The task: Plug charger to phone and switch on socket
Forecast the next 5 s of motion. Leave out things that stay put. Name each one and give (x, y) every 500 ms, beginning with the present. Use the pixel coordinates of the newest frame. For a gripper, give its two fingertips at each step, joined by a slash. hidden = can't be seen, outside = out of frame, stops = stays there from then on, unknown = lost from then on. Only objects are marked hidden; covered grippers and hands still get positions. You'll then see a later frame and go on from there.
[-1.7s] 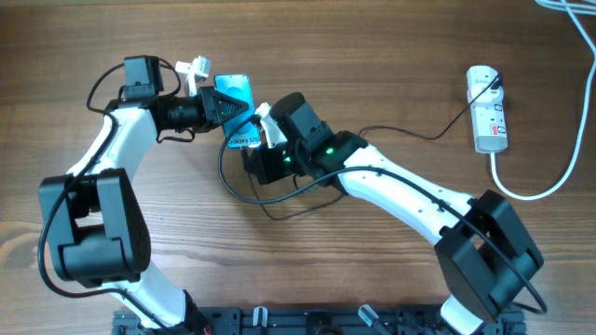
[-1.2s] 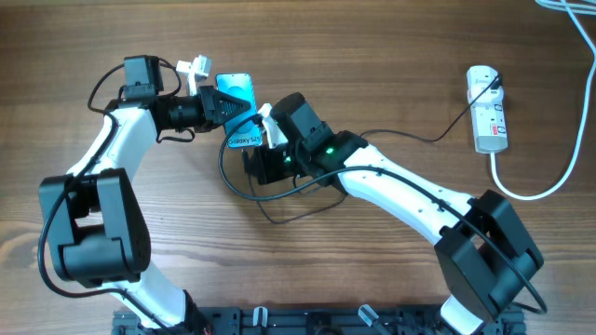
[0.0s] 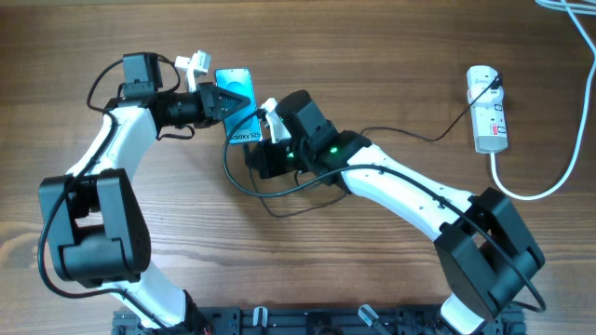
blue-screen Galaxy phone: (238, 106) (237, 101) (235, 98) (243, 109) (255, 113) (258, 113) (258, 112) (255, 109) (253, 111) (252, 114) (253, 119)
black charger cable plug: (247, 150) (245, 146) (243, 142) (250, 152) (258, 157) (261, 158) (262, 157) (260, 154) (259, 155) (259, 157) (261, 160)
robot's left gripper: (248, 103)/(248, 103) (247, 98)/(247, 98) (245, 94)/(245, 94) (253, 106)/(253, 106) (268, 110)/(268, 110) (267, 110)/(267, 110) (267, 109)/(267, 109) (265, 107)/(265, 107) (263, 103)/(263, 103) (266, 107)/(266, 106) (257, 115)/(258, 115)
robot's right gripper: (248, 158)/(248, 158) (246, 153)/(246, 153) (244, 149)/(244, 149) (255, 157)/(281, 150) (243, 176)/(265, 170) (251, 166)/(262, 164) (255, 169)/(263, 168) (257, 165)/(257, 165) (255, 161)/(255, 161) (244, 151)/(272, 150) (305, 128)/(346, 135)

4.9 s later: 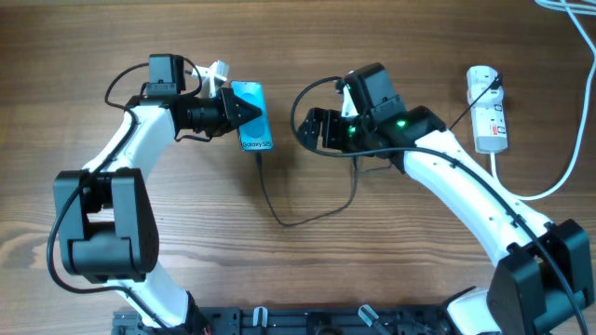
blue-screen Galaxy phone: (251, 116) (257, 125) (284, 143) (282, 146) (286, 148) (288, 149) (293, 149) stops
black charger cable plug: (259, 158) (266, 166) (290, 183) (288, 184) (289, 185) (290, 185) (294, 186) stops
robot's left gripper: (260, 113)/(260, 112) (263, 123)/(264, 123) (289, 141)/(289, 141) (283, 143)/(287, 142) (283, 143)/(289, 142) (282, 144)/(291, 141) (282, 145)/(293, 142) (280, 144)/(292, 141) (238, 143)/(273, 127) stops
robot's right gripper: (299, 131)/(338, 138) (306, 127)/(347, 134) (306, 127)/(347, 134) (306, 127)/(347, 134) (306, 127)/(347, 134) (306, 127)/(347, 134) (306, 127)/(347, 134) (306, 127)/(347, 134) (304, 120)/(344, 127) (343, 118)/(344, 118) (556, 81)/(581, 128)

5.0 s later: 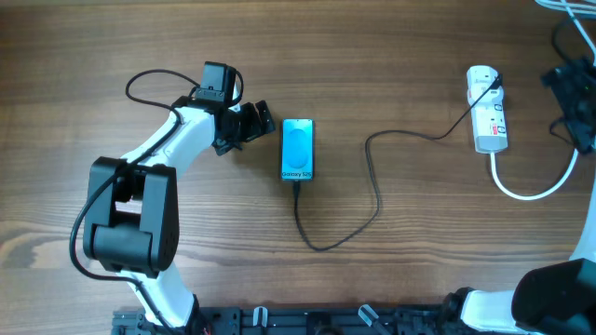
robot's left gripper: (238, 141)/(273, 124) (230, 138)/(265, 120) (203, 119)/(236, 97) stops
robot's right gripper: (556, 81)/(581, 128) (518, 112)/(545, 148) (507, 109)/(534, 141) (505, 109)/(536, 138) (503, 107)/(535, 132) (501, 107)/(535, 132) (500, 108)/(534, 133) (500, 107)/(534, 132) (496, 110)/(529, 134) (487, 117)/(524, 135) (487, 117)/(524, 135)

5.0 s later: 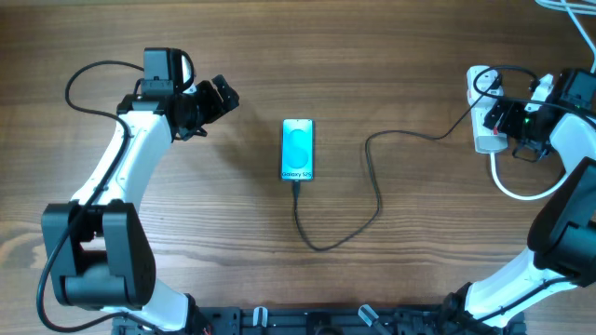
robot's left gripper: (203, 119)/(236, 97) (203, 119)/(236, 97) (203, 119)/(236, 97) (203, 119)/(236, 97) (195, 97)/(232, 75) (200, 135)/(235, 119) (192, 196)/(226, 180) (175, 199)/(213, 186) (156, 177)/(206, 178) stops

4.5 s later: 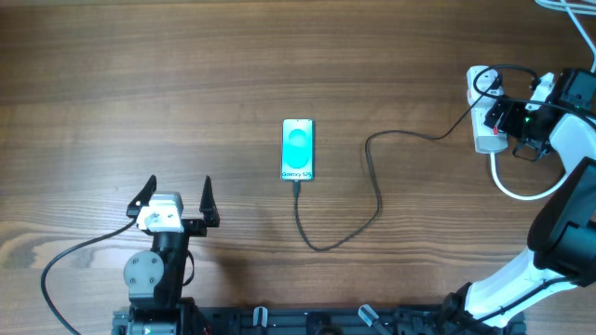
robot's right gripper: (488, 115)/(525, 133) (488, 115)/(525, 133) (507, 93)/(549, 111) (532, 70)/(582, 88) (465, 62)/(514, 69) (465, 60)/(515, 66) (466, 59)/(516, 66) (474, 57)/(527, 64) (430, 108)/(479, 104) (407, 166)/(450, 158) (403, 179)/(446, 170)

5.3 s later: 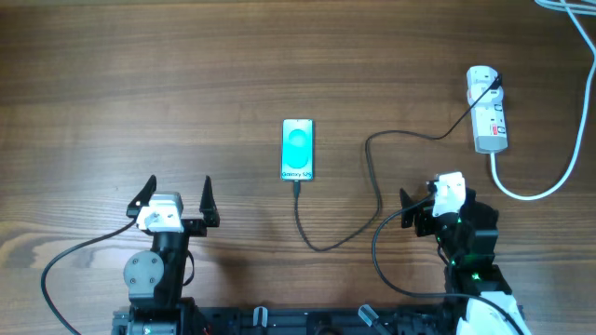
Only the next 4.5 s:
robot's right gripper: (402, 191)/(445, 183) (407, 189)/(452, 181) (409, 179)/(459, 167) stops

